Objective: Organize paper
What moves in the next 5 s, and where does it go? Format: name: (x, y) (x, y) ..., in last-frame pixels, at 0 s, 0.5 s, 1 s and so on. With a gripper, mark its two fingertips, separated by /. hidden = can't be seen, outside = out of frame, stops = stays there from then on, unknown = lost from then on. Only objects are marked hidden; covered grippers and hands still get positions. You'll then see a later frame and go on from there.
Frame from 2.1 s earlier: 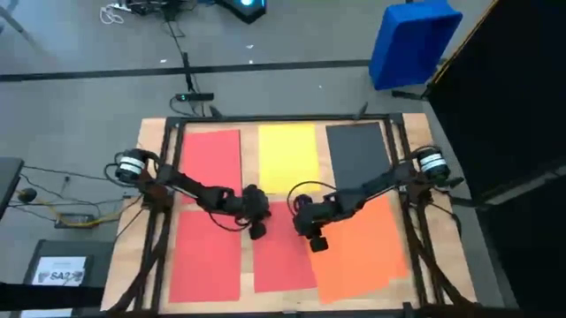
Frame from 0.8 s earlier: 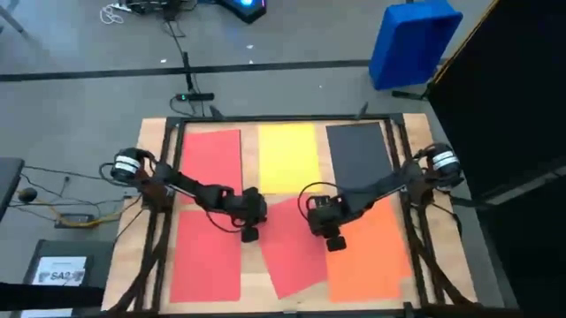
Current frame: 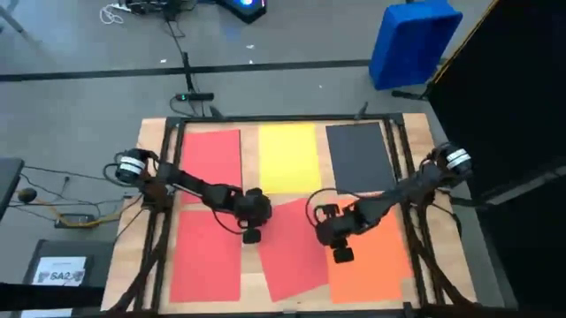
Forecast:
orange paper sheet: (363, 251) (363, 251) (363, 251) (363, 251) (363, 251) (363, 251) (363, 251) (366, 250) (372, 249) (377, 249) (377, 249)
robot's left gripper: (266, 222)/(266, 222) (278, 230)/(278, 230) (280, 258)/(280, 258) (271, 255)/(271, 255) (271, 244)/(271, 244) (270, 251)/(269, 252) (277, 241)/(276, 247) (281, 239)/(280, 244) (282, 239)/(282, 244) (284, 239)/(284, 244) (305, 225)/(305, 231)
robot's right gripper: (327, 245)/(325, 239) (335, 260)/(334, 254) (328, 267)/(327, 261) (325, 260)/(323, 254) (322, 256)/(321, 250) (321, 252)/(320, 246) (322, 254)/(321, 247) (332, 251)/(331, 245) (338, 253)/(337, 247) (339, 252)/(337, 246) (360, 274)/(359, 267)

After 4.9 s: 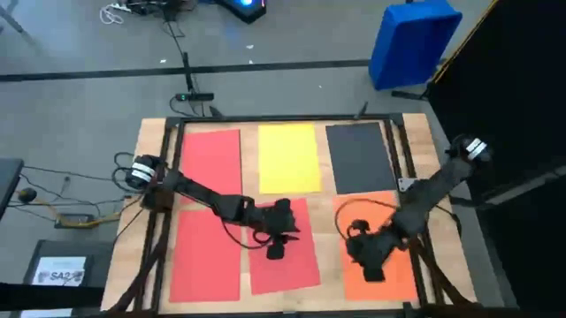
orange paper sheet: (377, 249) (376, 249) (375, 249) (368, 251) (354, 247) (350, 246) (350, 246) (350, 246) (350, 246) (351, 256) (352, 256)
orange paper sheet: (371, 238) (371, 238) (371, 238) (364, 241) (352, 240) (349, 239) (349, 239) (349, 239) (349, 240) (350, 250) (350, 250)
robot's left gripper: (301, 232)/(300, 237) (309, 210)/(309, 215) (307, 215)/(307, 220) (307, 217)/(306, 222) (308, 212)/(308, 217) (311, 222)/(310, 227) (330, 256)/(329, 260) (331, 284)/(331, 284) (333, 283)/(333, 283) (331, 263)/(331, 263) (332, 243)/(332, 243)
robot's right gripper: (354, 265)/(352, 258) (368, 260)/(368, 254) (375, 256)/(374, 250) (357, 260)/(357, 255) (346, 258)/(346, 252) (344, 228)/(344, 222) (342, 196)/(343, 192) (346, 198)/(346, 197) (347, 202)/(347, 202) (349, 213)/(349, 213) (349, 213)/(349, 213)

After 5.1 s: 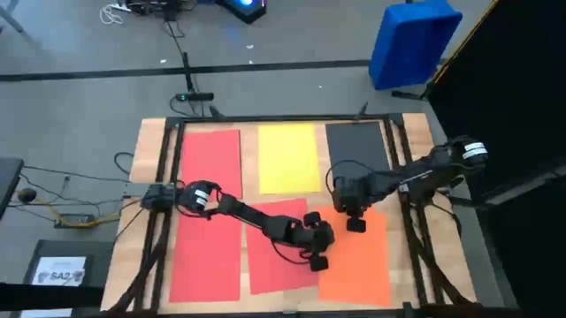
robot's left gripper: (331, 241)/(331, 241) (332, 243)/(332, 243) (334, 243)/(334, 243) (334, 205)/(334, 205) (339, 200)/(339, 200) (337, 201)/(337, 201) (337, 205)/(337, 205) stops
robot's right gripper: (349, 213)/(349, 213) (345, 208)/(345, 208) (353, 206)/(353, 206) (364, 249)/(364, 249) (363, 295)/(363, 295) (379, 312)/(379, 312) (392, 300)/(392, 300) (395, 293)/(395, 293) (394, 290)/(394, 290) (392, 291)/(392, 291) (393, 282)/(393, 282)

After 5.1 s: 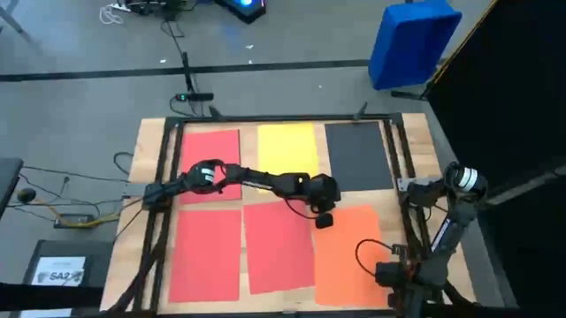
robot's left gripper: (336, 205)/(336, 205) (340, 202)/(340, 202) (339, 202)/(339, 202) (336, 204)/(336, 204) (335, 197)/(335, 197) (318, 233)/(318, 233) (316, 240)/(316, 240) (316, 239)/(316, 239) (315, 238)/(315, 238) stops
robot's right gripper: (391, 277)/(391, 277) (377, 300)/(377, 300) (375, 310)/(375, 310) (389, 301)/(389, 301) (389, 294)/(389, 294) (392, 239)/(392, 239) (395, 230)/(395, 230) (398, 231)/(398, 231) (386, 227)/(386, 227) (378, 224)/(378, 224) (380, 218)/(380, 218)

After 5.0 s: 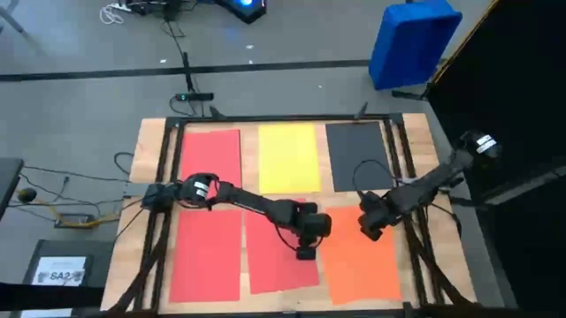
robot's left gripper: (316, 233)/(316, 233) (314, 233)/(314, 233) (314, 238)/(314, 238) (309, 237)/(309, 237) (310, 237)/(310, 237) (309, 238)/(309, 238) (313, 237)/(313, 237) (301, 236)/(301, 236) (312, 234)/(312, 235) stops
robot's right gripper: (380, 218)/(380, 218) (391, 222)/(391, 222) (394, 225)/(394, 225) (389, 227)/(389, 227) (388, 226)/(388, 226) stops

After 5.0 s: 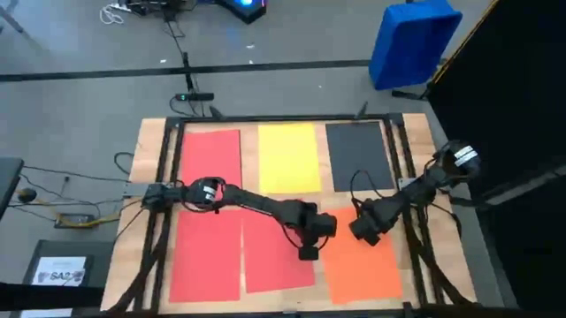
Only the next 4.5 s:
robot's left gripper: (314, 235)/(314, 236) (315, 235)/(315, 235) (315, 235)/(315, 235) (316, 235)/(316, 235) (315, 235)/(315, 235) (315, 235)/(315, 235) (315, 235)/(315, 236) (312, 231)/(312, 239) (311, 231)/(312, 239) (311, 218)/(311, 227)
robot's right gripper: (385, 224)/(385, 224) (382, 224)/(382, 224) (379, 225)/(379, 225) (378, 221)/(378, 221) (381, 221)/(381, 221) (380, 220)/(380, 220) (380, 219)/(380, 219) (380, 219)/(380, 219) (380, 217)/(381, 217) (335, 222)/(335, 222)

